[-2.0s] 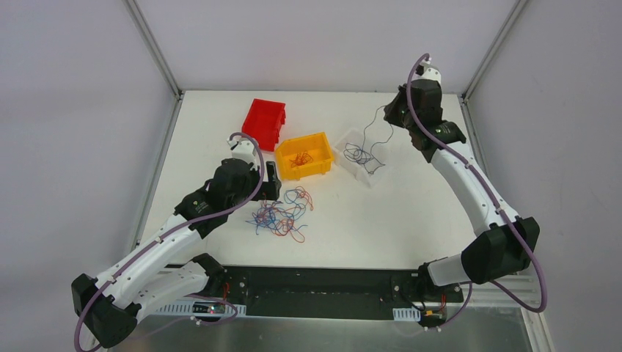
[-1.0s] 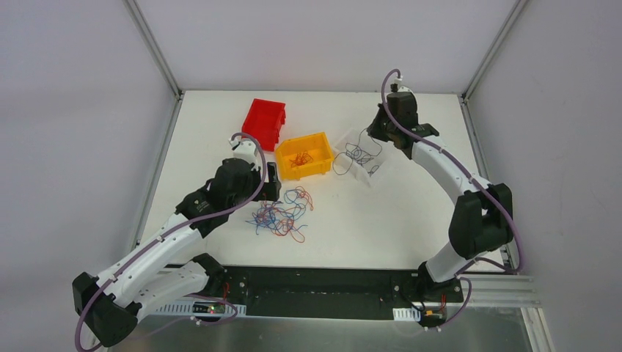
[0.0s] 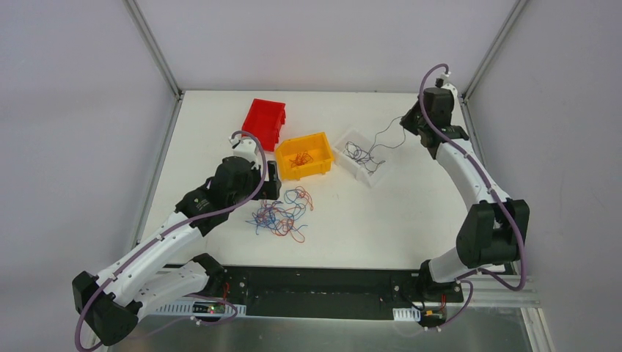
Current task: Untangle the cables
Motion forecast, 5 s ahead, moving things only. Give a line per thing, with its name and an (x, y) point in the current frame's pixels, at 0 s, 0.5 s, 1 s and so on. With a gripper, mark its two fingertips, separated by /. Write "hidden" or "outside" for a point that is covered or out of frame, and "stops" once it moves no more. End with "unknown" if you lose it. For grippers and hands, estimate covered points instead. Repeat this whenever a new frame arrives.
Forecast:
black cable: (372, 149) (365, 152) stops
robot's left gripper: (252, 179)/(280, 182) (253, 178)/(281, 181) (253, 178)/(281, 181) (253, 178)/(281, 181) (256, 182)/(284, 185) (253, 201)/(280, 203) (253, 217)/(280, 217) (271, 224)/(281, 224) (282, 217)/(284, 217) (277, 218)/(279, 218) (274, 220)/(275, 220)
robot's right gripper: (403, 118)/(403, 118) (371, 134)/(371, 134) (361, 148)/(361, 148) (357, 150)/(362, 151) (355, 123)/(376, 129) (335, 181)/(355, 181) (306, 197)/(325, 195) (309, 198)/(328, 197) (308, 199)/(327, 200) (311, 195)/(328, 198) (309, 194)/(322, 197)

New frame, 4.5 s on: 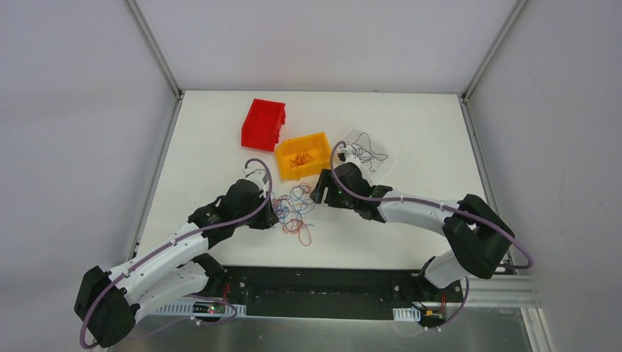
orange cable: (296, 201) (296, 201) (300, 202) (326, 201) (356, 198) (358, 192) (359, 188) (359, 182) (359, 175) (351, 175) (342, 176)
tangle of blue and orange cables: (291, 212) (291, 212) (291, 212) (303, 212) (320, 211) (321, 212) (324, 213) (336, 214) (353, 217) (351, 216) (344, 212)
robot's left gripper: (277, 218)/(278, 218) (273, 220)/(275, 220) (271, 219)/(273, 219) (267, 217)/(268, 217) (257, 213)/(258, 213) (256, 208)/(268, 209) (266, 203)/(291, 207) (289, 203)/(313, 212) (317, 179)/(336, 193) (350, 183)/(355, 190) (351, 182)/(351, 182)
robot's right gripper: (311, 195)/(328, 198) (309, 194)/(322, 197) (315, 197)/(315, 197) (365, 189)/(365, 189) (396, 185)/(396, 185) (383, 186)/(383, 186) (374, 174)/(374, 174) (382, 178)/(382, 178) (365, 157)/(365, 157) (357, 148)/(357, 148) (349, 173)/(364, 176)

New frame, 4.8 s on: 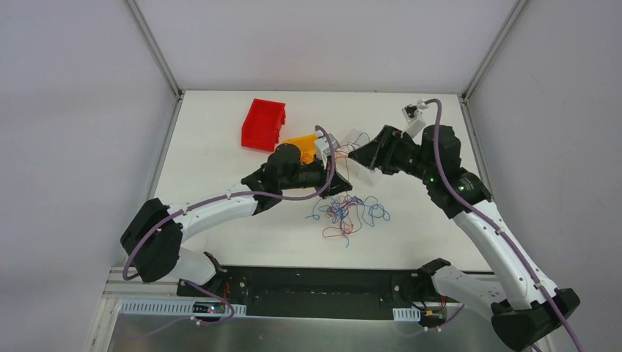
orange cable: (344, 177) (337, 175) (323, 173) (297, 174) (279, 177) (277, 178) (277, 178) (276, 181) stops
tangle of blue and orange cables: (348, 214) (337, 208) (337, 206) (353, 209) stops
yellow bin: (304, 157) (304, 157) (304, 157) (304, 157) (304, 157) (304, 157) (304, 157) (304, 157) (300, 163) (300, 169) (302, 171)
robot's left gripper: (353, 186)/(353, 186) (350, 173)/(350, 173) (352, 172)/(352, 172) (309, 150)/(309, 150) (255, 143)/(255, 143) (259, 150)/(259, 150) (262, 152)/(262, 152) (261, 158)/(261, 158) (260, 161)/(260, 161) (260, 161)/(260, 161) (267, 161)/(267, 161)
robot's right gripper: (350, 153)/(362, 156) (343, 203)/(357, 200) (327, 201)/(341, 192) (359, 201)/(361, 201) (386, 208)/(389, 210) (367, 199)/(391, 204) (340, 184)/(363, 182) (315, 149)/(335, 161) (319, 156)/(331, 165) (324, 155)/(330, 156) (319, 156)/(339, 158)

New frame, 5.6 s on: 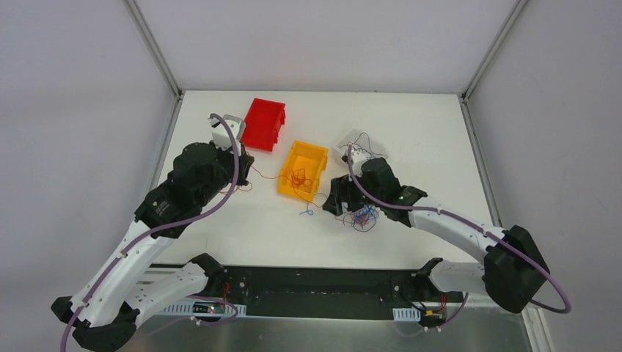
orange cable: (272, 182) (270, 182) (268, 182) (237, 180) (255, 176) (274, 163) (289, 154) (289, 148) (287, 148) (292, 154) (292, 164)
tangle of blue and orange cables: (355, 209) (355, 209) (355, 209) (373, 207) (384, 211) stops
robot's left gripper: (253, 156)/(253, 156) (251, 157)/(251, 157) (248, 157)/(248, 157) (243, 155)/(243, 155) (262, 151)/(262, 151) (290, 140)/(290, 140) (307, 134)/(307, 134) (301, 118)/(301, 118) (299, 116)/(299, 116) (307, 128)/(307, 128) (308, 138)/(308, 138)
robot's right gripper: (324, 206)/(340, 198) (323, 205)/(341, 197) (328, 209)/(336, 205) (380, 197)/(380, 197) (370, 195)/(389, 202) stops

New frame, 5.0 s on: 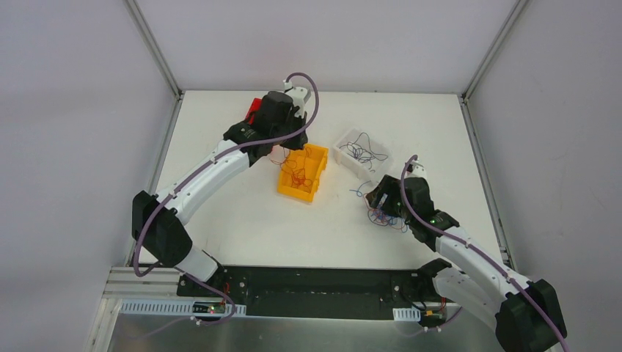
robot's left gripper: (308, 139)/(308, 139) (312, 141)/(312, 141) (319, 147)/(319, 147) (319, 149)/(319, 149) (304, 139)/(304, 139) (308, 157)/(308, 157) (315, 160)/(318, 159) (301, 159)/(318, 159) (289, 164)/(312, 165) (285, 161)/(308, 162) (277, 172)/(299, 174)
robot's right gripper: (368, 195)/(385, 201) (368, 195)/(385, 201) (368, 196)/(386, 202) (368, 196)/(385, 202) (368, 196)/(385, 202) (368, 196)/(385, 202) (368, 196)/(385, 202) (368, 196)/(385, 202) (368, 196)/(385, 202) (368, 196)/(385, 202) (385, 194)/(404, 205)

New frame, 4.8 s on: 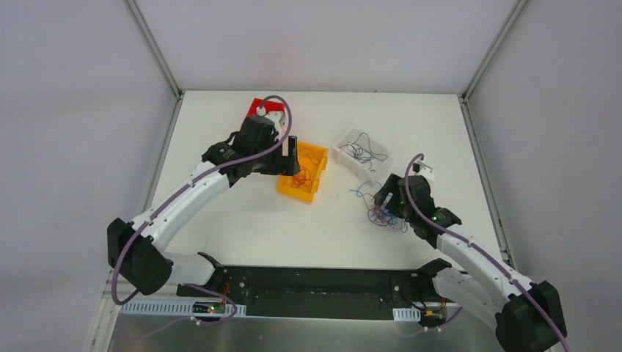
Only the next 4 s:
tangle of blue and orange cables: (384, 211) (382, 212) (325, 228) stops
robot's left gripper: (277, 166)/(300, 168) (277, 177)/(298, 181) (276, 182)/(298, 186) (305, 196)/(324, 202) (302, 214)/(320, 218) (308, 222)/(323, 223) (310, 220)/(327, 223) (315, 229)/(329, 233) (307, 217)/(323, 221)
robot's right gripper: (376, 195)/(396, 204) (380, 207)/(400, 217) (322, 226)/(341, 231) (354, 197)/(373, 205) (338, 234)/(355, 237) (343, 230)/(343, 230) (351, 224)/(351, 224) (352, 186)/(352, 186) (354, 177)/(374, 178)

